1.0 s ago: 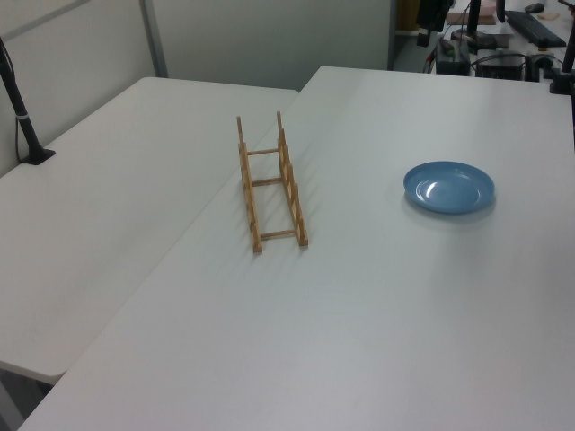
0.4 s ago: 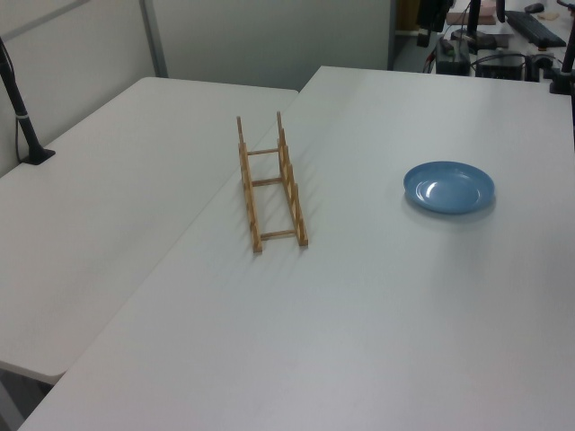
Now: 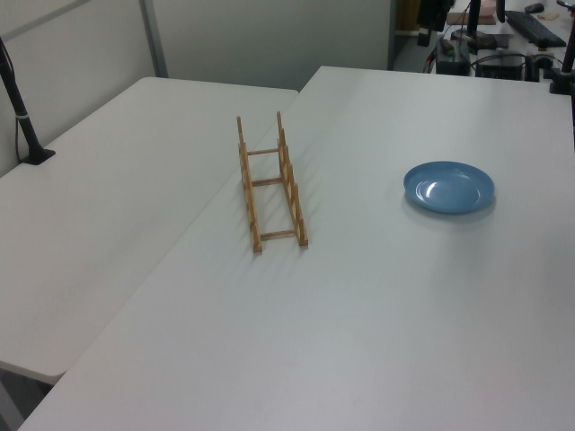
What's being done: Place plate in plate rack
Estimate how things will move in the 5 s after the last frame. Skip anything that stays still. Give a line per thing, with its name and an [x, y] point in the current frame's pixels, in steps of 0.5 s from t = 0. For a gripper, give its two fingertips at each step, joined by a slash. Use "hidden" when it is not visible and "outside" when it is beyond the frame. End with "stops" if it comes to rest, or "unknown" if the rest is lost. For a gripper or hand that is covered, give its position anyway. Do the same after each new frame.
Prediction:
blue plate: [449, 188] [449, 188] [449, 188] [449, 188] [449, 188] [449, 188] [442, 188] [423, 188] [419, 185] [403, 156] [368, 90]
black robot gripper: [423, 45]/[438, 31] [459, 46]/[469, 34] [460, 74]/[462, 57] [445, 118]/[445, 99] [440, 150]/[438, 130] [436, 168]/[432, 151] [432, 170]/[428, 161] [426, 170]/[425, 167] [422, 161]/[421, 158] [411, 125]/[410, 122] [386, 60]/[385, 56]

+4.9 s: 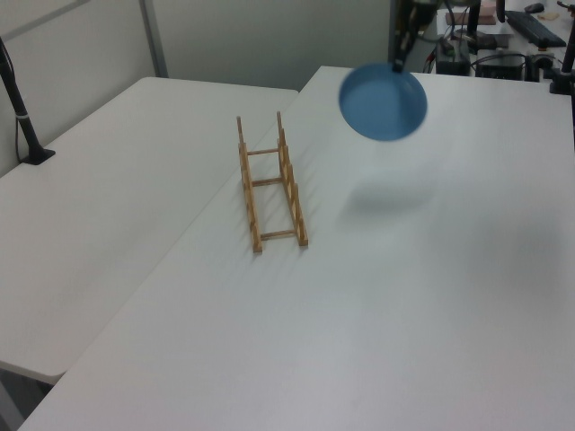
blue plate: [383, 101] [330, 62] [296, 68] [282, 46] [259, 57] [251, 84] [249, 95] [254, 112] [260, 119] stops
black robot gripper: [397, 71]/[396, 67] [357, 34]/[355, 31] [324, 52]/[323, 49] [313, 36]/[312, 33] [291, 50]/[291, 47] [282, 78]/[282, 75] [280, 89]/[280, 86] [279, 96]/[281, 88] [273, 89]/[280, 80] [302, 56]/[339, 53] [370, 62]/[415, 53]

